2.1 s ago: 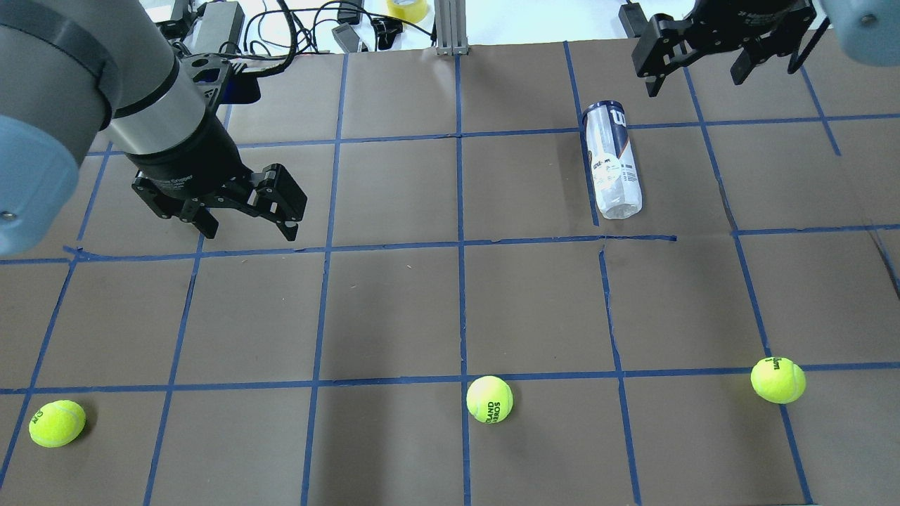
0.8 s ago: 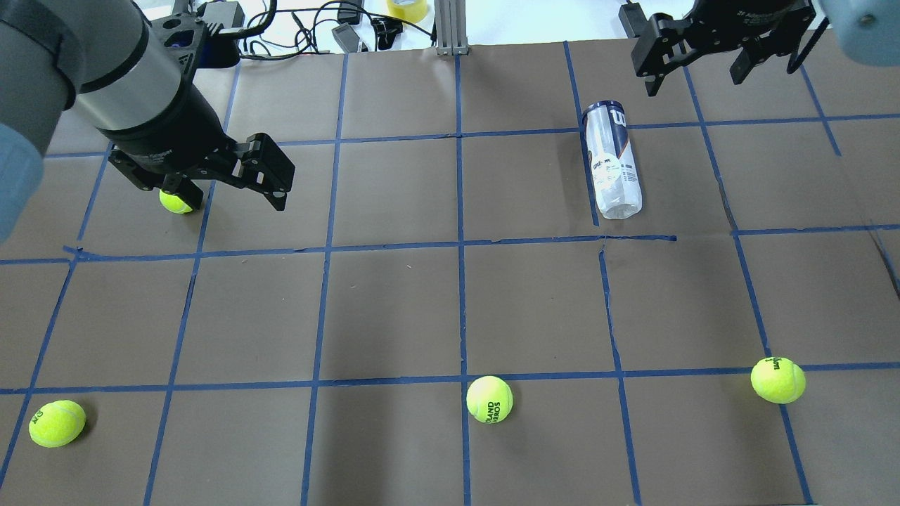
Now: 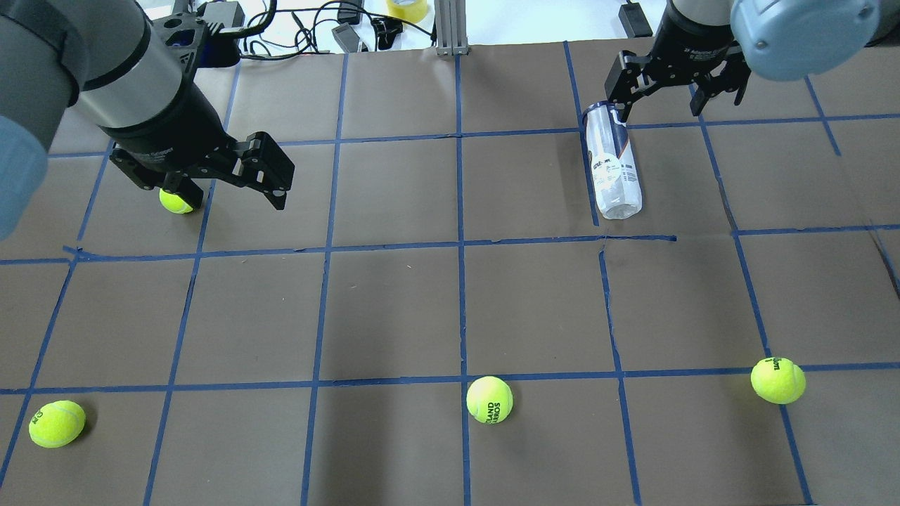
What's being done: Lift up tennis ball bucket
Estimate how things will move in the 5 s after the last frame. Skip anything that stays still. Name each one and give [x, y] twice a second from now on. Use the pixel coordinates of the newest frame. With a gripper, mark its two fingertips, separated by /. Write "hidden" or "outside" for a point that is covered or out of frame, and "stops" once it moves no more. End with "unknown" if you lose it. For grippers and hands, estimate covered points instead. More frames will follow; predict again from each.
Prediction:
white tennis ball can with blue rim: [612, 159] [612, 159] [612, 159] [612, 159] [612, 159] [612, 159] [612, 159] [611, 155] [602, 149] [553, 144] [504, 143]
robot's left gripper: [203, 202]/[280, 202] [203, 203]/[279, 203] [204, 203]/[280, 204] [207, 206]/[282, 208] [207, 207]/[282, 208] [207, 206]/[282, 207] [206, 204]/[281, 205] [203, 201]/[278, 201] [202, 200]/[278, 201] [200, 199]/[276, 200] [184, 192]/[260, 190]
robot's right gripper: [625, 117]/[691, 111] [600, 147]/[655, 142] [588, 156]/[637, 152] [587, 159]/[635, 156] [590, 164]/[637, 162] [589, 165]/[636, 163] [592, 166]/[631, 164] [592, 164]/[631, 163] [585, 153]/[624, 150] [536, 153]/[570, 139] [480, 163]/[504, 135]

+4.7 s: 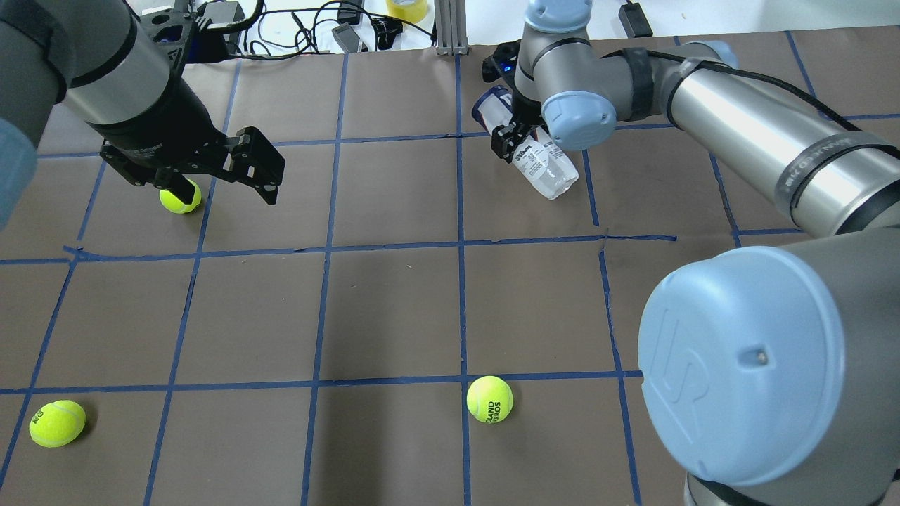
white tennis ball can with blue rim: [525, 143] [489, 143] [458, 160] [428, 179] [402, 195] stops
robot's left gripper: [195, 197]/[271, 197] [179, 192]/[255, 189] [165, 190]/[242, 185] [163, 190]/[239, 185] [164, 190]/[240, 186] [167, 191]/[243, 186] [183, 192]/[256, 183] [207, 183]/[270, 172] [279, 180]/[326, 165] [309, 187]/[349, 171] [329, 188]/[364, 173]
robot's right gripper: [507, 158]/[538, 138] [463, 169]/[481, 138] [420, 198]/[425, 162] [408, 212]/[405, 177] [408, 215]/[405, 180] [408, 215]/[406, 172] [445, 179]/[446, 135] [566, 118]/[578, 73] [688, 97]/[728, 59] [733, 91]/[811, 80] [704, 105]/[790, 110]

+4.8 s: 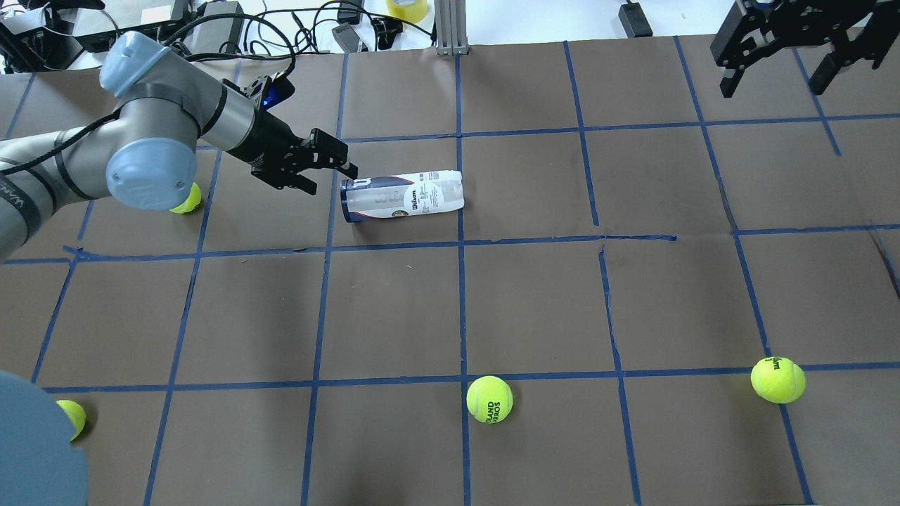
white tennis ball can with blue rim: [402, 195] [402, 195] [402, 195] [399, 193] [378, 175] [355, 152] [356, 148] [357, 144] [359, 149] stops
robot's left gripper: [323, 189]/[360, 174] [336, 192]/[368, 179] [346, 199]/[376, 185] [359, 198]/[378, 187] [359, 165]/[361, 164] [341, 120]/[341, 120] [348, 116]/[348, 116] [368, 127]/[368, 127] [374, 139]/[374, 139] [365, 136]/[387, 139] [346, 108]/[402, 113]
robot's right gripper: [716, 96]/[801, 99] [684, 132]/[770, 139] [679, 121]/[763, 128] [680, 117]/[765, 124] [680, 117]/[764, 124] [675, 118]/[759, 125] stops

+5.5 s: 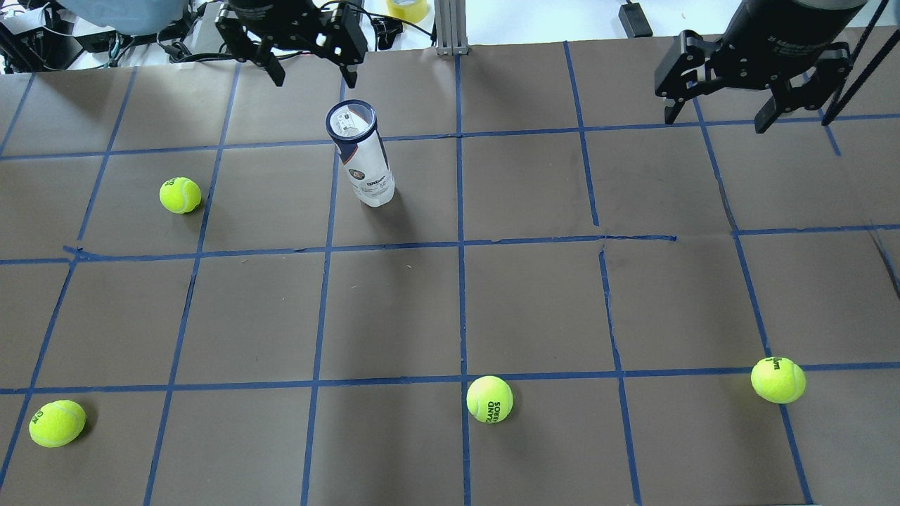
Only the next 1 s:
robot's left gripper: [284, 83]/[350, 84] [220, 121]/[290, 117] [181, 164]/[255, 162]

